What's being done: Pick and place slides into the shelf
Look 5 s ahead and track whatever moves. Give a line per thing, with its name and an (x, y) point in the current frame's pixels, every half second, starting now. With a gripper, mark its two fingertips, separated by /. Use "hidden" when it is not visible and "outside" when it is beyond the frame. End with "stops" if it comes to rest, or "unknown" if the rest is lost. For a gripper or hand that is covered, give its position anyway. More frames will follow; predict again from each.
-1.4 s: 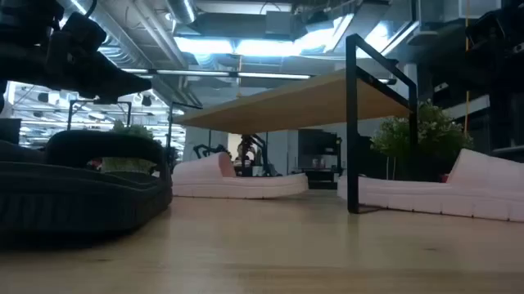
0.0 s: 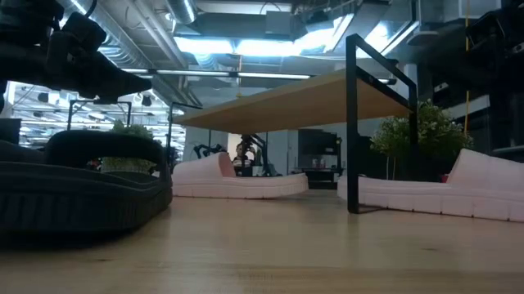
robot's left gripper: (150, 86)/(150, 86) (150, 86)/(150, 86) (150, 86)/(150, 86) (150, 86)/(150, 86) (150, 86)/(150, 86) (150, 86)/(150, 86) (150, 86)/(150, 86) (150, 86)/(150, 86) (150, 86)/(150, 86) (145, 63)/(145, 63) (127, 40)/(127, 40)
robot's right gripper: (432, 63)/(430, 64) (432, 63)/(430, 64) (432, 63)/(430, 64) (432, 63)/(430, 64) (432, 63)/(430, 64) (432, 63)/(430, 64) (432, 63)/(430, 64) (432, 63)/(430, 64) (432, 65)/(430, 66) (447, 35)/(445, 36) (462, 27)/(460, 28)

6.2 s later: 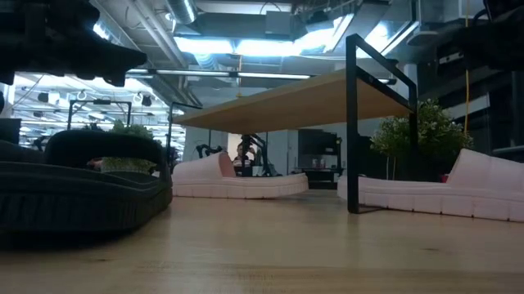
robot's left gripper: (145, 58)/(145, 58) (142, 56)/(142, 56) (144, 58)/(144, 58) (143, 63)/(143, 63) (143, 64)/(143, 64) (143, 64)/(143, 64) (142, 72)/(142, 72) (143, 67)/(143, 67) stops
robot's right gripper: (462, 33)/(458, 34) (460, 8)/(459, 9) outside outside outside outside outside outside outside outside outside

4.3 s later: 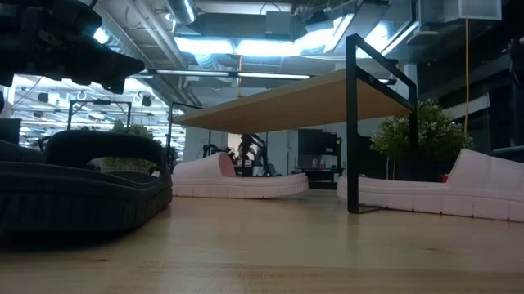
pink slide sandal: (455, 191) (455, 191) (452, 191) (449, 191) (440, 191) (440, 190) (445, 187) (464, 164) (482, 120) (502, 116) (500, 102)
robot's right gripper: outside outside outside outside (508, 174)/outside (514, 202)/(515, 203) outside outside outside outside outside

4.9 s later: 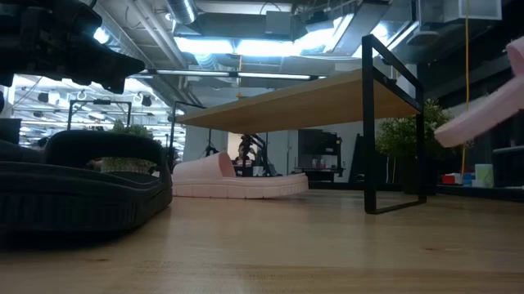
pink slide sandal: (500, 101) (500, 103) (484, 32) (418, 4) hidden hidden hidden hidden (346, 24) (350, 41) (351, 52)
robot's right gripper: outside outside outside outside outside outside outside outside (402, 13)/(401, 14) (403, 21)/(402, 22) (410, 37)/(408, 38)

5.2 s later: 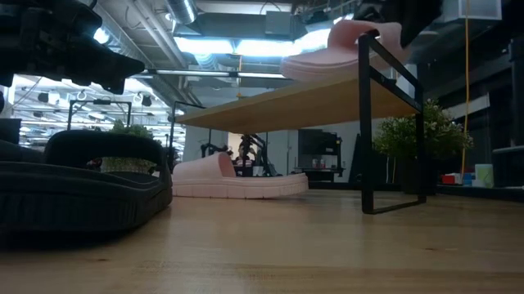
pink slide sandal: (350, 54) (351, 56) (359, 46) (359, 48) (357, 49) (355, 55) (357, 56) (356, 58) (355, 59) (354, 61) (350, 64)
robot's right gripper: (405, 46)/(403, 46) (406, 48)/(405, 48) (412, 38)/(411, 39) (413, 38)/(412, 38) (410, 43)/(409, 43) (411, 51)/(410, 52) (414, 52)/(412, 53) (413, 52)/(410, 54) (412, 59)/(408, 61) (408, 61)/(405, 63) (405, 72)/(402, 74)

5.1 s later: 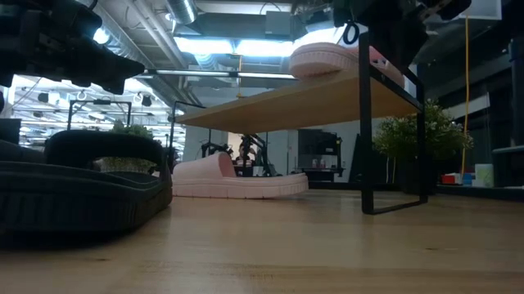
robot's right gripper: (405, 73)/(402, 74) (405, 73)/(402, 75) (403, 72)/(398, 76) (410, 68)/(398, 80) (411, 68)/(403, 80) (407, 78)/(400, 88) (409, 71)/(403, 82) (399, 74)/(394, 84) (401, 74)/(396, 84) (399, 82)/(394, 90) (404, 82)/(399, 91)

